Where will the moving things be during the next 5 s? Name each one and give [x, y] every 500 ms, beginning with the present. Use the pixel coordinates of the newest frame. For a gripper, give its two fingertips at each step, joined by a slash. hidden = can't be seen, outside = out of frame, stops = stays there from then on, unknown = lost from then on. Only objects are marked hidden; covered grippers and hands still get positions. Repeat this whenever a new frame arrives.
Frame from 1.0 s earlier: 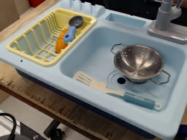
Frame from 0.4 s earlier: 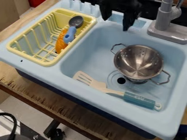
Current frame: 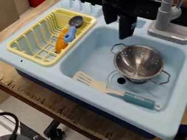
cream spatula with teal handle: [116, 91] [116, 91] [116, 91] [116, 91] [116, 91] [117, 91] [118, 89] [119, 85] [116, 78] [117, 68] [116, 54]
steel colander: [139, 64] [139, 64] [139, 64] [142, 64] [143, 64] stops
black robot gripper: [110, 23]/[124, 38] [109, 37]/[120, 56] [107, 56]/[114, 77] [110, 75]/[115, 95] [113, 84]/[117, 98] [116, 92]/[118, 98] [117, 91]/[118, 95] [116, 86]/[116, 91] [112, 79]/[112, 83] [112, 70]/[113, 74] [113, 56]/[114, 60]

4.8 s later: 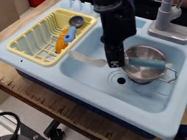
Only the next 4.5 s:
cream spatula with teal handle: [119, 61] [110, 42] [101, 34] [99, 33] [96, 33] [94, 35] [96, 46] [97, 58] [97, 61] [97, 61]
black robot gripper: [115, 63]/[116, 67] [109, 46]/[111, 48] [102, 37]/[104, 39] [99, 37]/[101, 39] [96, 36]/[98, 39] [93, 36]/[96, 40] [90, 37]/[99, 47] [86, 38]/[102, 54] [90, 27]/[109, 42] [94, 15]/[116, 28]

